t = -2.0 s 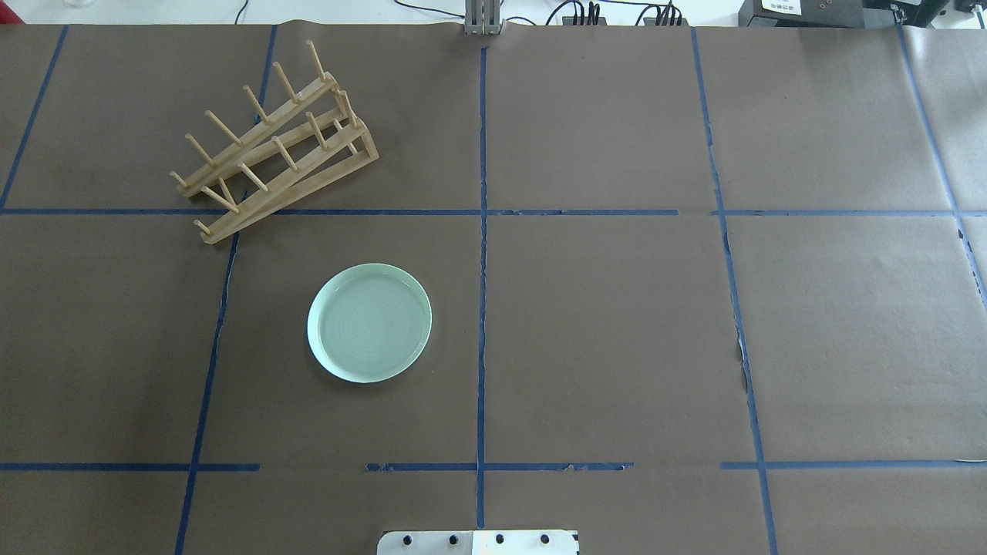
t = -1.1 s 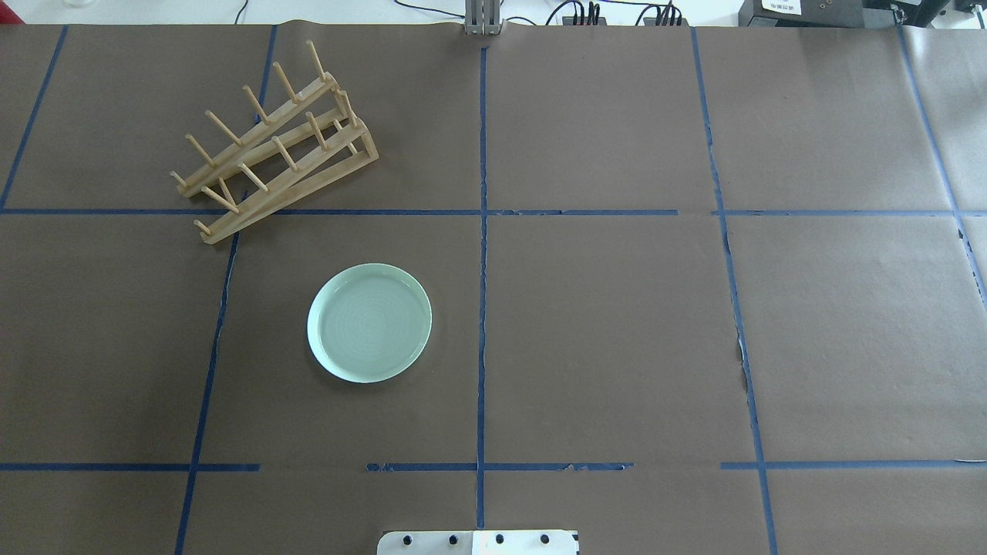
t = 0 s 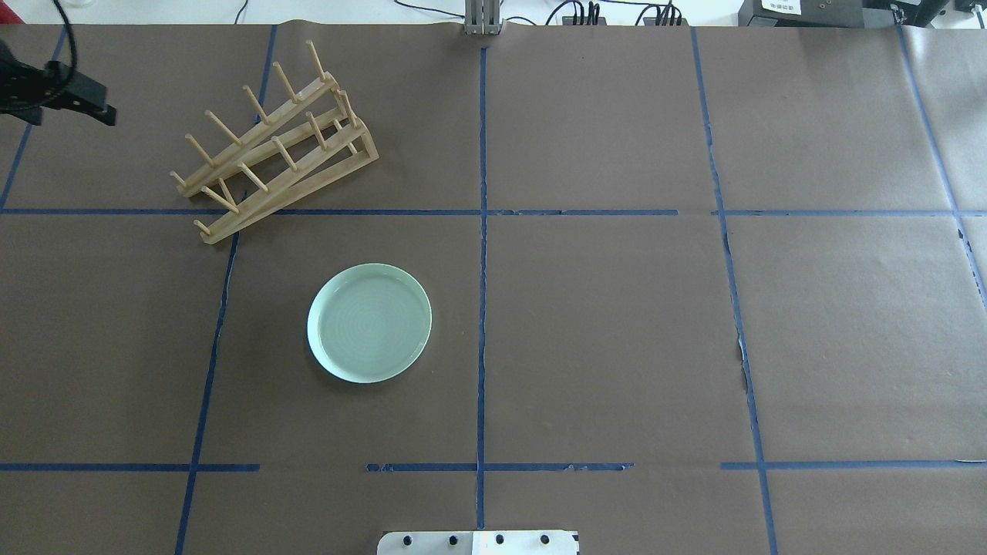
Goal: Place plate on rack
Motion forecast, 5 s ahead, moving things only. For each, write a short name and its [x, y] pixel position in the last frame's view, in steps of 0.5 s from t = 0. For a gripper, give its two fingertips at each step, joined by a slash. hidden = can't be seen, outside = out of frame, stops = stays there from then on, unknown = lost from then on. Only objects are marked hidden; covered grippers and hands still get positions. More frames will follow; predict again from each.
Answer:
pale green plate: [369, 322] [369, 322] [369, 322] [369, 322] [369, 322] [367, 322] [371, 316] [382, 265] [387, 114] [348, 21] [302, 11]
robot's left gripper: [45, 119]/[114, 120] [262, 175]/[326, 162] [364, 228]/[422, 213] [395, 276]/[431, 267] [412, 302]/[433, 297] [419, 309]/[431, 306] [425, 307]/[427, 306] [437, 240]/[439, 240] [427, 60]/[428, 59] outside outside

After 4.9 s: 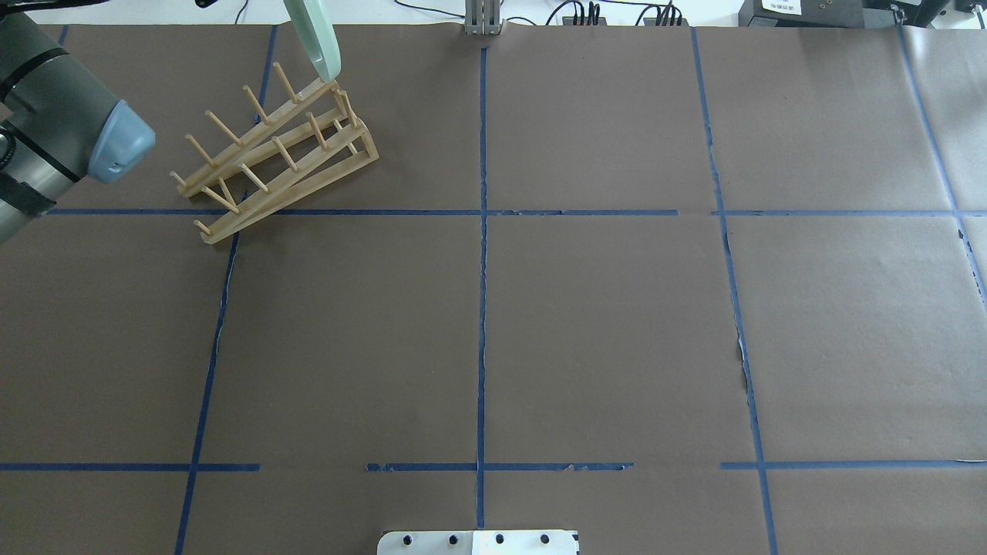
pale green plate: [308, 11] [284, 12] [288, 25] [295, 40] [302, 58] [309, 75] stops
robot's left gripper: outside outside outside [291, 3]/[292, 2] [301, 27]/[301, 26] [297, 34]/[298, 30] [283, 54]/[299, 14] [228, 93]/[263, 57] [71, 127]/[127, 125] outside outside

